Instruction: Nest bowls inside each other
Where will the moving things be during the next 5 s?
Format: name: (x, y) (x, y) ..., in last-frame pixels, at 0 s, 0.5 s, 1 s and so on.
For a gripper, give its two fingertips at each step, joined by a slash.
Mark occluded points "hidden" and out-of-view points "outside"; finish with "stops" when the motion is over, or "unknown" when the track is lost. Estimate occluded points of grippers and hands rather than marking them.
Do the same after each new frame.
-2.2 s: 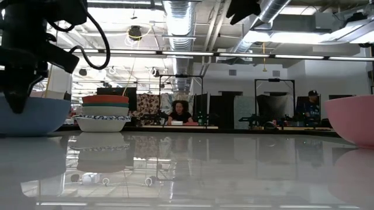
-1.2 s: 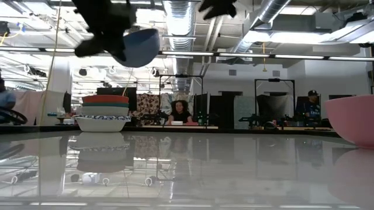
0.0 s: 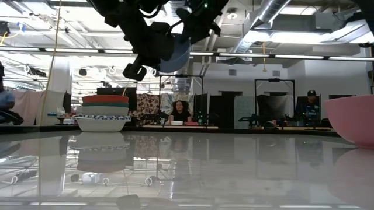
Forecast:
blue bowl: (170, 53) (177, 56) (170, 58) (153, 64) (130, 71) (106, 78) (106, 90) (104, 97) stops
robot's left gripper: (160, 68)/(160, 68) (166, 67)/(166, 67) (165, 71)/(165, 71) (160, 77)/(160, 77) (147, 64)/(147, 64) (118, 75)/(118, 75) (116, 92)/(116, 92) (115, 91)/(116, 91) (111, 81)/(115, 82) (88, 35)/(88, 34) outside
robot's right gripper: (179, 43)/(188, 45) (188, 51)/(188, 52) (185, 51)/(187, 52) (179, 40)/(186, 48) (203, 13)/(208, 21) (211, 16)/(216, 24) (210, 14)/(214, 22) (209, 12)/(214, 21) (211, 14)/(215, 23) (216, 18)/(220, 27) (216, 19)/(220, 27)

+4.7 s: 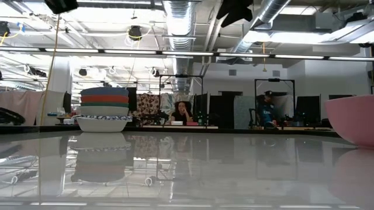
orange bowl: hidden hidden hidden hidden hidden hidden hidden (113, 42) (117, 50) (120, 51) (115, 54)
robot's left gripper: (63, 5)/(63, 5) outside outside outside outside outside (76, 62)/(76, 62) (95, 50)/(95, 50) (98, 53)/(98, 53) (102, 54)/(102, 54) (102, 50)/(102, 50)
robot's right gripper: (216, 19)/(220, 27) (216, 18)/(220, 27) (216, 19)/(220, 27) (217, 19)/(221, 27) (217, 19)/(221, 27) (217, 21)/(222, 29) (216, 20)/(221, 28) (215, 19)/(220, 27) (183, 22)/(189, 30) (150, 27)/(158, 34) (150, 27)/(159, 34)

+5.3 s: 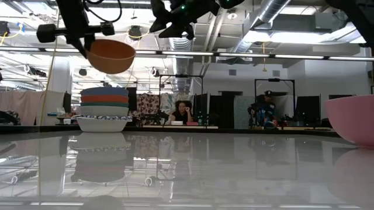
orange bowl: (111, 56) (115, 55) (120, 54) (119, 53) (115, 53) (110, 52) (114, 53) (113, 57) (110, 62) (111, 64) (109, 77)
robot's left gripper: (90, 58)/(90, 58) (99, 56)/(99, 56) (100, 55)/(100, 55) (100, 55)/(104, 54) (87, 45)/(100, 42) (78, 43)/(91, 42) (97, 38)/(108, 33) (97, 18)/(108, 10) (95, 10)/(106, 1) (89, 17)/(101, 9) (99, 26)/(111, 19)
robot's right gripper: (150, 30)/(159, 36) (139, 43)/(148, 48) (140, 56)/(144, 58) (140, 57)/(141, 57) (134, 50)/(134, 51) (134, 61)/(134, 61) (135, 64)/(136, 64) (135, 56)/(136, 56) (129, 74)/(129, 74) (131, 75)/(131, 75) (129, 70)/(132, 73)

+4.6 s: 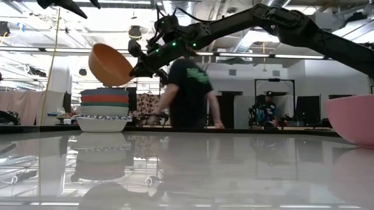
orange bowl: (111, 65) (108, 80) (106, 83) (105, 85) (103, 88) (103, 88) (103, 88) (103, 88) (103, 88) (103, 92) (103, 95)
robot's left gripper: (90, 18)/(102, 10) (101, 29)/(112, 23) (98, 39)/(109, 33) (95, 52)/(105, 50) (108, 72)/(111, 71) (118, 49)/(118, 49) (116, 75)/(116, 75) (121, 55)/(121, 55) (122, 68)/(122, 68) (130, 59)/(130, 59) (120, 73)/(120, 73)
robot's right gripper: (130, 74)/(131, 75) (129, 70)/(133, 73) (129, 69)/(133, 73) (146, 54)/(150, 56) (163, 45)/(166, 48) (168, 47)/(171, 49) (172, 49)/(175, 51) (179, 44)/(182, 46) (180, 44)/(183, 46) (182, 45)/(185, 47) (184, 47)/(187, 48)

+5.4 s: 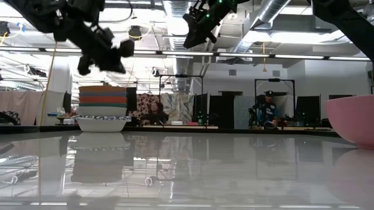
pink bowl: (369, 121) (369, 121) (369, 121) (369, 121) (369, 121) (318, 118) (226, 100) (149, 71) (120, 56) (110, 53) (106, 67)
robot's left gripper: (125, 74)/(125, 74) (127, 21)/(127, 21) (115, 16)/(118, 12) (118, 25)/(124, 16) (124, 28)/(130, 18) (124, 28)/(130, 17) (113, 23)/(119, 13) (107, 23)/(113, 14) (106, 23)/(112, 13) (106, 24)/(112, 15) (105, 27)/(112, 17)
robot's right gripper: (184, 47)/(187, 49) (222, 63)/(224, 66) (285, 76)/(288, 78) (352, 84)/(367, 87) (365, 112)/outside (353, 124)/(355, 124) (242, 101)/(243, 101) (160, 71)/(160, 71) (133, 56)/(134, 56) (121, 75)/(121, 75) (123, 77)/(124, 78)

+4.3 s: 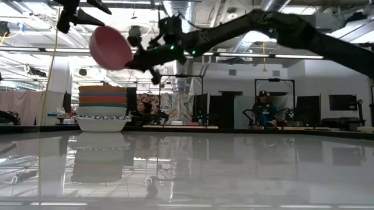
pink bowl: (111, 48) (108, 62) (104, 75) (102, 87) (102, 89) (102, 93) stops
robot's left gripper: (106, 24)/(113, 14) (106, 24)/(112, 15) (103, 32)/(110, 23) (95, 46)/(103, 40) (94, 58)/(98, 55) (97, 73)/(97, 73) (112, 14)/(112, 14) outside outside outside (92, 3)/(92, 3)
robot's right gripper: (126, 63)/(126, 63) (124, 77)/(124, 78) (122, 71)/(125, 75) (123, 66)/(127, 74) (138, 31)/(142, 37) (151, 13)/(154, 19) outside outside outside outside outside

